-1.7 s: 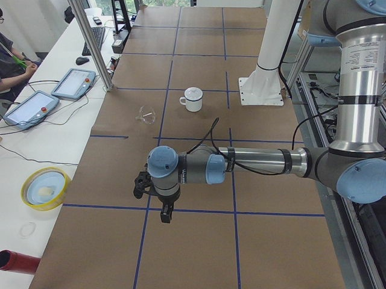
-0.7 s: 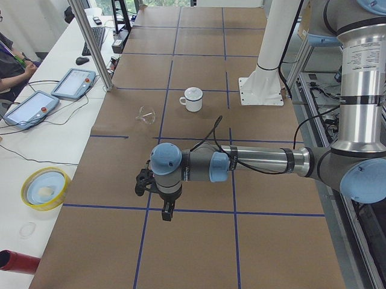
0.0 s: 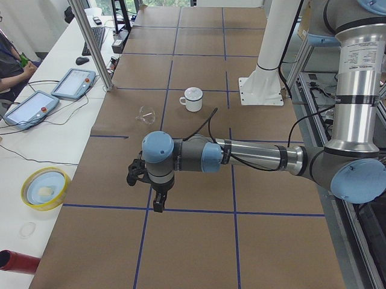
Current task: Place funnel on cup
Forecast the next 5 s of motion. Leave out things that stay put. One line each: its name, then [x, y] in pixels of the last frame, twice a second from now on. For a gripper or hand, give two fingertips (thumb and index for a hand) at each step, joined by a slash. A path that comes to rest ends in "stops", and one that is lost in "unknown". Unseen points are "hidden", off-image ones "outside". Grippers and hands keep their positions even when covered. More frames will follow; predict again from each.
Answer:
white round lid: [194, 93] [194, 93] [194, 93] [194, 93] [194, 93] [194, 93] [194, 93] [193, 92] [192, 89] [191, 86] [187, 102]
human hand (nearer the camera) on the left: [31, 63]/[36, 65] [31, 65]/[36, 66] [32, 66]/[37, 67] [33, 68]/[37, 69] [33, 69]/[37, 70] [29, 69]/[33, 71] [22, 68]/[26, 71] [21, 69]/[25, 72] [22, 69]/[27, 73] stops
human hand (farther from the camera) on the right: [25, 61]/[29, 62] [26, 62]/[30, 64] [26, 63]/[30, 65] [27, 64]/[31, 67] [28, 64]/[32, 67] [28, 66]/[32, 69] [27, 67]/[31, 72] [27, 67]/[31, 72] [26, 65]/[31, 69] [26, 63]/[31, 66] [23, 63]/[29, 66]
robot's left gripper: [161, 207]/[167, 185] [146, 155]/[153, 136] [162, 104]/[165, 89] [181, 90]/[182, 78] [188, 90]/[188, 79] [194, 92]/[193, 82] [194, 95]/[193, 86] [194, 95]/[193, 88] [195, 91]/[194, 87] [193, 86]/[192, 82] [188, 100]/[188, 96]

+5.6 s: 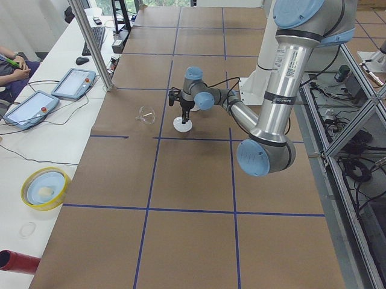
clear glass funnel: [147, 115] [147, 115] [147, 115] [147, 115] [147, 115] [146, 114] [146, 111] [156, 102] [172, 90] [185, 80] [189, 82]
robot's left gripper: [184, 123]/[184, 119] [183, 128]/[183, 120] [169, 121]/[168, 109] [156, 112]/[149, 100] [146, 115]/[137, 104] [146, 116]/[138, 107] [143, 109]/[142, 108] [143, 96]/[142, 95] [160, 81]/[159, 79] [184, 76]/[183, 75] [189, 79]/[189, 78]

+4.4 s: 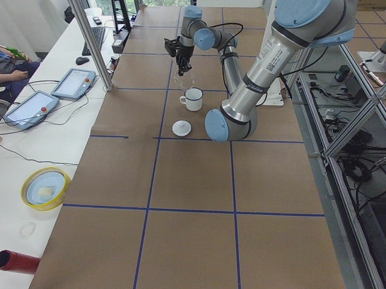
clear glass funnel: [184, 79] [188, 81] [191, 84] [193, 88] [194, 92] stops
robot's left gripper: [180, 77]/[180, 75] [190, 78]/[189, 77] [191, 84]/[191, 83] [195, 86]/[195, 85] [196, 86]/[196, 84] [196, 82]/[196, 77] [190, 77]/[189, 69] [171, 91]/[173, 81] [151, 113]/[157, 103] [140, 153]/[149, 140] [141, 190]/[150, 172]

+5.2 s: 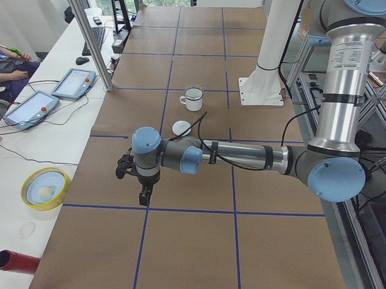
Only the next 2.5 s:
robot's left gripper: [147, 203]/[154, 183] [169, 208]/[172, 186] [178, 215]/[181, 193] [179, 219]/[181, 196] [178, 218]/[180, 195] [176, 217]/[179, 194]

